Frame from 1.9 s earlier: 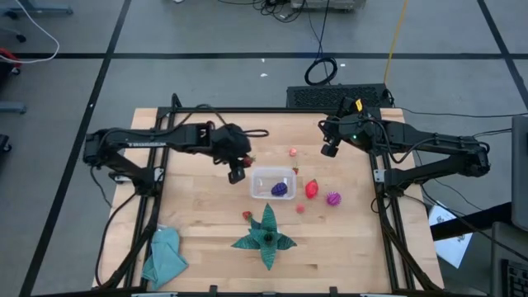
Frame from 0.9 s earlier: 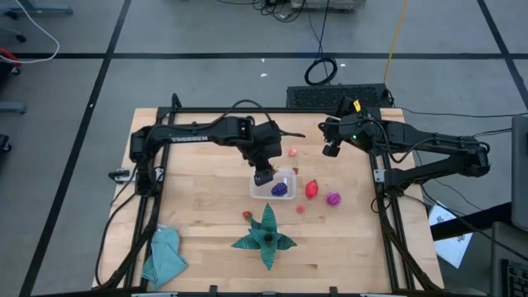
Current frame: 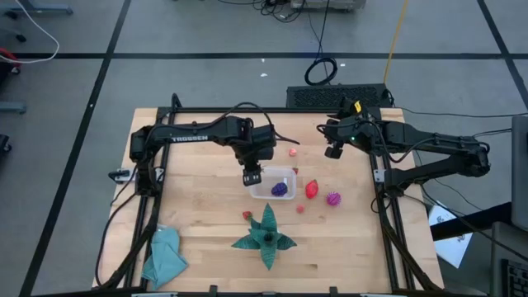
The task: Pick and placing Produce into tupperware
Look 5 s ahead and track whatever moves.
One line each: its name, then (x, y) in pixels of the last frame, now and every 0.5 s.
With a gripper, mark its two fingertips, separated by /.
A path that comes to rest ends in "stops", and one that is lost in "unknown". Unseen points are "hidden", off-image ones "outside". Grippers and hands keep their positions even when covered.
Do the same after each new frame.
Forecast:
red strawberry with green leaves: hidden hidden (248, 167) (247, 170) (252, 172) (255, 174) (257, 177) (261, 182) (262, 184) (263, 186) (263, 188)
robot's left gripper: (255, 167)/(256, 175) (250, 166)/(250, 174) (246, 163)/(246, 171) (247, 166)/(246, 174) (253, 167)/(252, 175) (256, 172)/(253, 179) (257, 175)/(255, 182) (261, 182)/(258, 189) (262, 181)/(260, 189) (263, 181)/(260, 189) (262, 176)/(259, 186)

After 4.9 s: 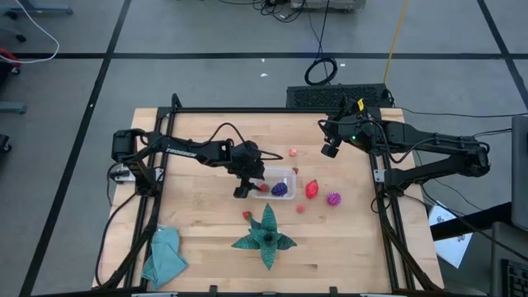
robot's left gripper: (263, 180)/(260, 190) (253, 157)/(252, 167) (231, 168)/(231, 178) (231, 193)/(231, 204) (237, 203)/(234, 213) (240, 202)/(236, 212) (243, 206)/(239, 216) (247, 209)/(243, 219) (249, 209)/(245, 219) stops

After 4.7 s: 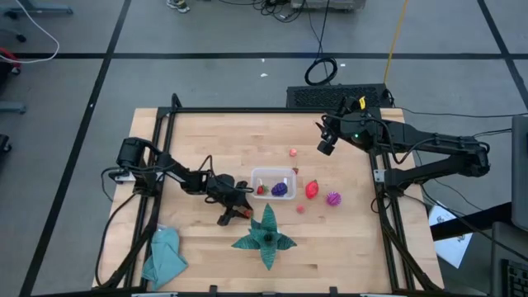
red strawberry with green leaves: (248, 214) (246, 212) (244, 210) (239, 194) (242, 166) (249, 157) (251, 153) (251, 156) (251, 162) (254, 173) (258, 177)
robot's left gripper: (251, 212)/(247, 220) (250, 212)/(247, 219) (249, 210)/(246, 217) (242, 194)/(239, 202) (244, 162)/(243, 170) (253, 152)/(253, 161) (253, 150)/(253, 159) (253, 151)/(253, 160) (254, 159)/(253, 168) (256, 170)/(254, 179) (261, 174)/(259, 182)

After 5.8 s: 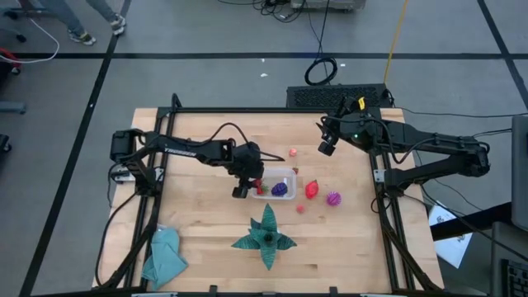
robot's left gripper: (259, 179)/(257, 187) (260, 181)/(258, 189) (262, 181)/(260, 189) (263, 180)/(261, 188) (263, 179)/(261, 186) (263, 179)/(261, 187) (264, 170)/(262, 183) (249, 145)/(249, 159) (227, 134)/(231, 147) stops
robot's right gripper: (318, 122)/(324, 112) (318, 122)/(324, 112) (318, 122)/(324, 112) (318, 122)/(324, 111) (318, 122)/(324, 111) (318, 122)/(324, 112) (318, 122)/(324, 112) (318, 122)/(324, 112) (317, 131)/(321, 121) (307, 143)/(308, 133) (299, 153)/(299, 144)

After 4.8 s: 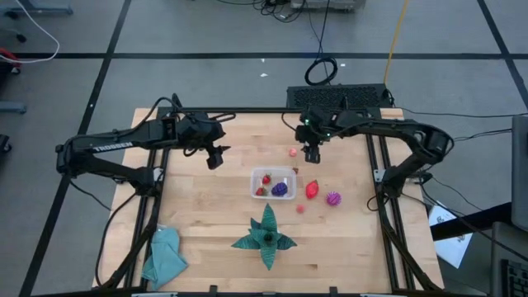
robot's right gripper: (301, 149)/(301, 140) (298, 152)/(298, 143) (300, 145)/(302, 136) (300, 146)/(300, 136) (295, 150)/(294, 142) (297, 157)/(294, 149) (294, 157)/(291, 149) (293, 159)/(291, 151) (293, 156)/(290, 148) stops

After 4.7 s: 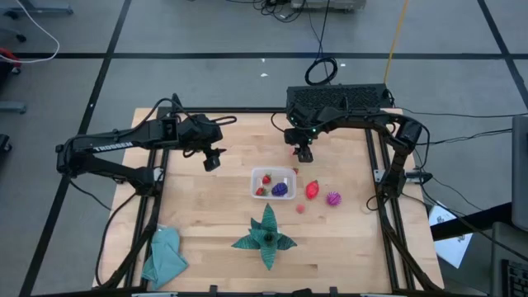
small pink berry: (293, 152) (293, 152) (293, 152) (293, 152) (293, 152) (293, 152) (293, 152) (293, 151) (294, 149) (294, 151) (292, 173)
robot's right gripper: (293, 153)/(292, 145) (293, 153)/(292, 145) (294, 154)/(293, 145) (293, 154)/(291, 143) (294, 156)/(292, 145) (292, 155)/(291, 144) (292, 157)/(291, 146) (292, 156)/(291, 147) (292, 154)/(292, 149) (293, 149)/(292, 144) (290, 178)/(289, 172)

